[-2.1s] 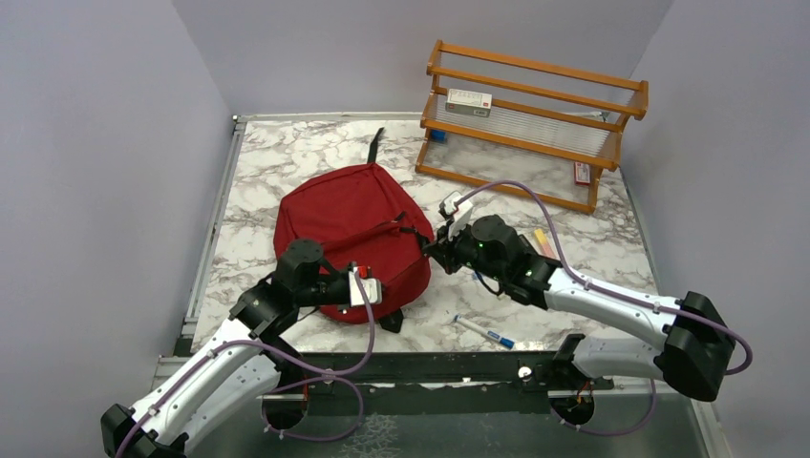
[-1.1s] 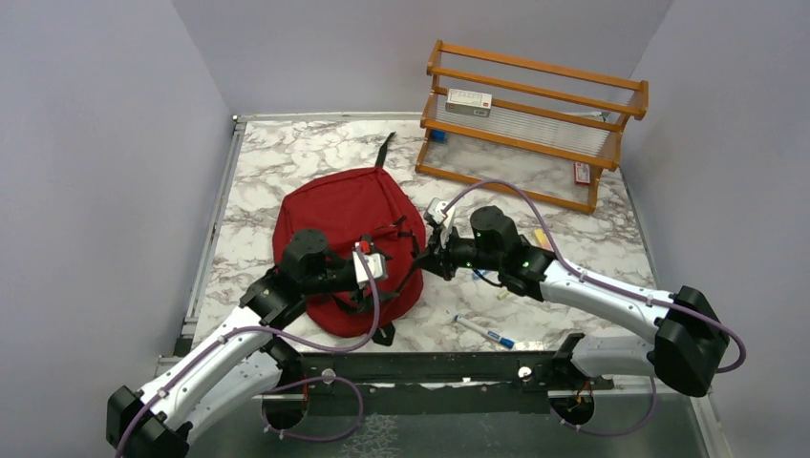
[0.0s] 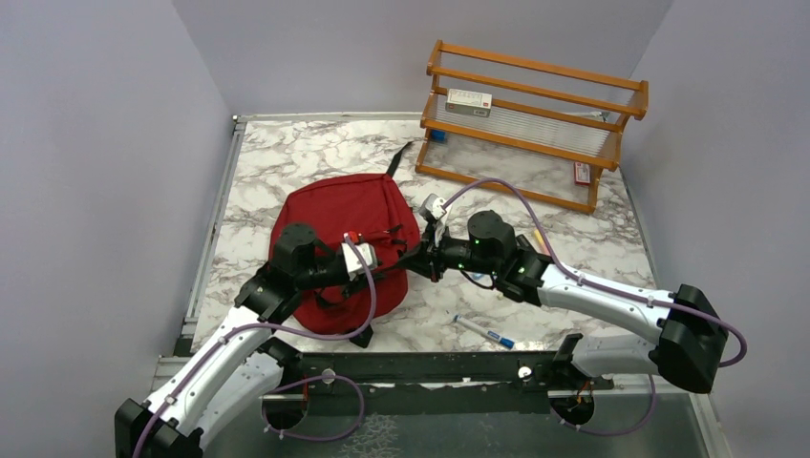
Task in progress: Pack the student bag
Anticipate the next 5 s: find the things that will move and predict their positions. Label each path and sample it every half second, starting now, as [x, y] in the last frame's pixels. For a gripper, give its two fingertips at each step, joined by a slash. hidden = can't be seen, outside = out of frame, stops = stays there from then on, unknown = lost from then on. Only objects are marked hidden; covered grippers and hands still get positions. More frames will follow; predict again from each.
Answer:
red backpack: [343, 253] [343, 253] [343, 253] [347, 256] [350, 255] [361, 247] stops
robot's left gripper: [385, 266]/[387, 274] [390, 279]/[390, 279] [390, 289]/[390, 289] [395, 303]/[395, 303] [398, 295]/[396, 311] [401, 255]/[409, 291] [387, 230]/[412, 260] [377, 218]/[407, 240] [352, 203]/[385, 211] [366, 180]/[394, 187] [385, 189]/[411, 197]
robot's right gripper: [398, 260]/[398, 260] [404, 253]/[404, 253] [418, 233]/[418, 233] [409, 230]/[409, 230] [407, 220]/[407, 220] [415, 206]/[415, 206] [417, 211]/[422, 209] [432, 210]/[442, 205] [436, 210]/[447, 209] [416, 202]/[430, 202] [418, 211]/[428, 211]

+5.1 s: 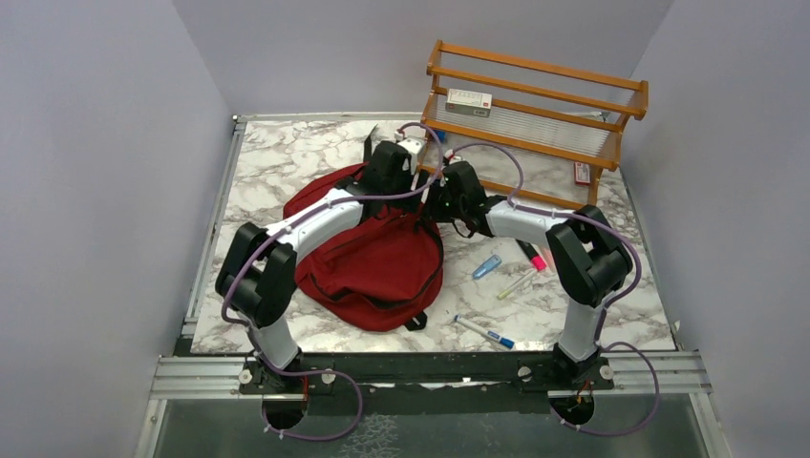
robot's left gripper: [393, 190]/[418, 200] [394, 201]/[413, 211] [399, 206]/[411, 213] [403, 209]/[403, 209] [395, 209]/[395, 209] [362, 220]/[362, 220] [328, 237]/[328, 237] [302, 247]/[302, 247] [294, 248]/[294, 248] [282, 244]/[300, 236] [303, 217]/[330, 216]
robot's right gripper: [421, 214]/[427, 214] [425, 219]/[426, 219] [426, 220]/[427, 220] [426, 220]/[427, 220] [428, 220]/[428, 220] [432, 219]/[432, 219] [436, 220]/[436, 220] [457, 207]/[457, 207] [440, 202]/[445, 202] [398, 236]/[408, 236] [414, 231]/[428, 232]

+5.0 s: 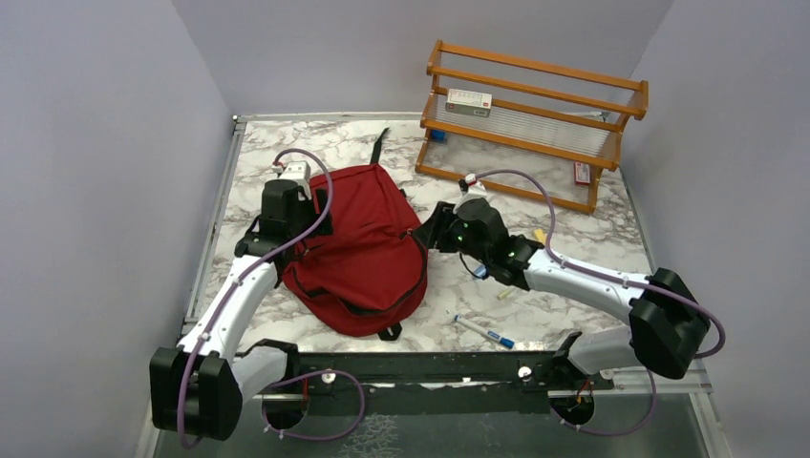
red backpack: [353, 251] [353, 251] [356, 250] [362, 249] [393, 237] stops
small light blue pen-shaped item: [486, 267] [486, 267] [486, 267] [486, 267] [487, 266] hidden hidden hidden hidden [496, 249] [496, 249]
robot's left gripper: [303, 218]/[330, 216] [309, 219]/[335, 220] [309, 218]/[335, 219] [324, 216]/[349, 221] [359, 216]/[382, 227] [373, 205]/[398, 214] [385, 207]/[409, 218] [393, 210]/[395, 211] [391, 193]/[391, 193] [383, 187]/[383, 187] [365, 183]/[365, 183]
robot's right gripper: [415, 231]/[428, 232] [360, 231]/[377, 241] [362, 242]/[371, 249] [385, 245]/[385, 245] [413, 219]/[413, 219] [417, 231]/[417, 231] [419, 229]/[419, 229] [421, 229]/[421, 229] [425, 227]/[425, 227] [448, 212]/[459, 214] [500, 223]/[518, 236]

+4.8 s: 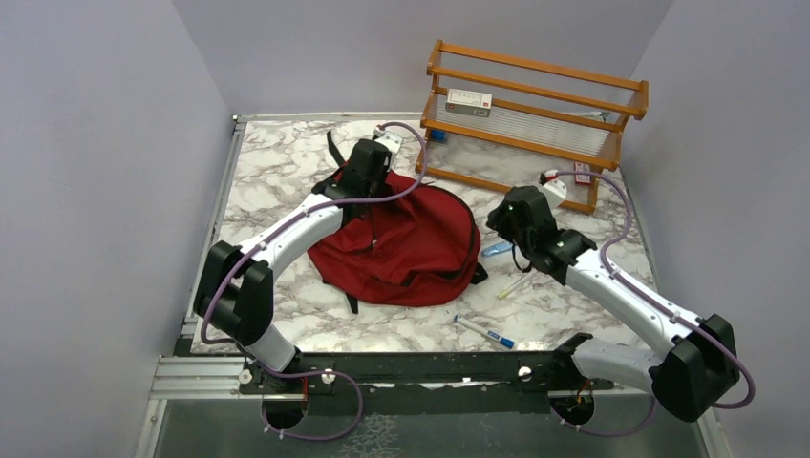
small light blue pen-shaped item: [496, 249] [496, 249] [497, 250] [495, 248] [480, 229] [464, 210] [438, 209] [411, 212] [383, 216] stops
robot's right gripper: [493, 213]/[510, 223] [494, 224]/[513, 240] [498, 240]/[515, 254] [501, 248]/[507, 253] [509, 241]/[516, 245] [482, 210]/[489, 213] [390, 212]/[397, 212] [380, 215]/[386, 216] [375, 208]/[383, 209] [388, 203]/[403, 205] [479, 197]/[497, 202]

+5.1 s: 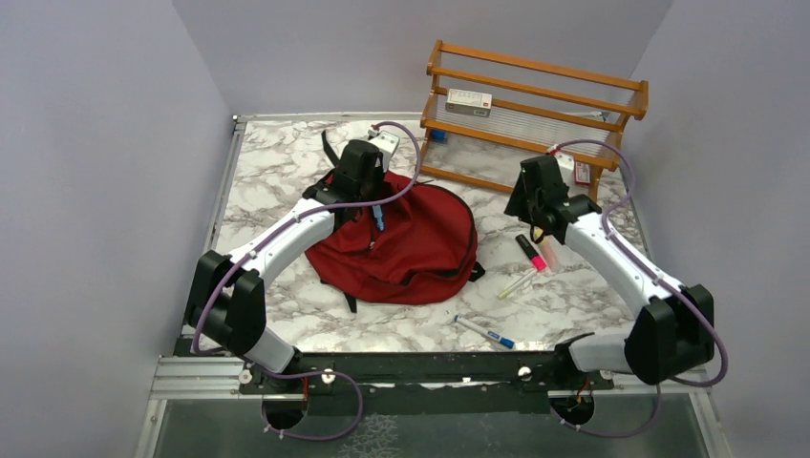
pink and black highlighter: [530, 252] [530, 252] [528, 252] [524, 253] [469, 238] [415, 222] [387, 217] hidden hidden [373, 220] [373, 220]
robot's right gripper: [513, 208]/[536, 216] [513, 238]/[537, 243] [516, 245]/[533, 248] [520, 243]/[529, 245] [507, 186]/[515, 189] [414, 196]/[419, 198] [379, 198]/[385, 198] [373, 198]/[379, 199] [378, 202]/[390, 203] [461, 202]/[482, 206] [529, 216]/[560, 226]

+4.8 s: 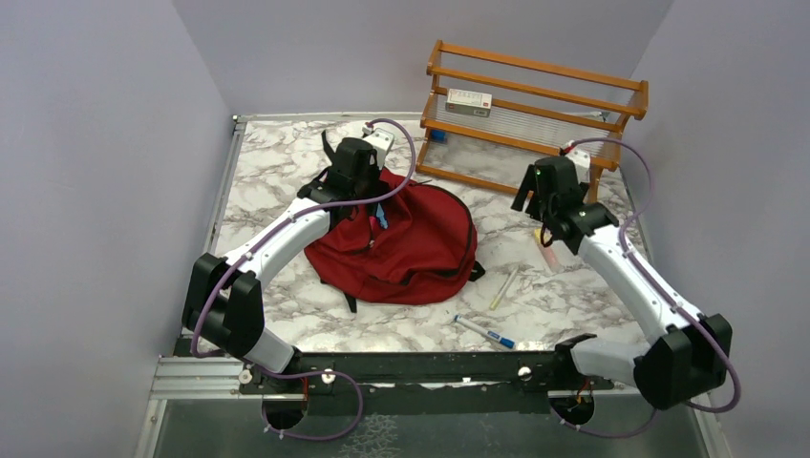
orange highlighter with yellow cap: [547, 251] [547, 251] [548, 250] [536, 245] [487, 232] [439, 218] [396, 204] hidden hidden [375, 216] [375, 216]
robot's right gripper: [523, 199]/[554, 210] [528, 235]/[558, 242] [538, 240]/[559, 246] [544, 242]/[551, 244] [554, 171]/[561, 174] [454, 182]/[460, 184] [393, 193]/[398, 194] [380, 198]/[385, 198] [366, 209]/[377, 209] [381, 205]/[394, 203] [468, 224]/[485, 230]

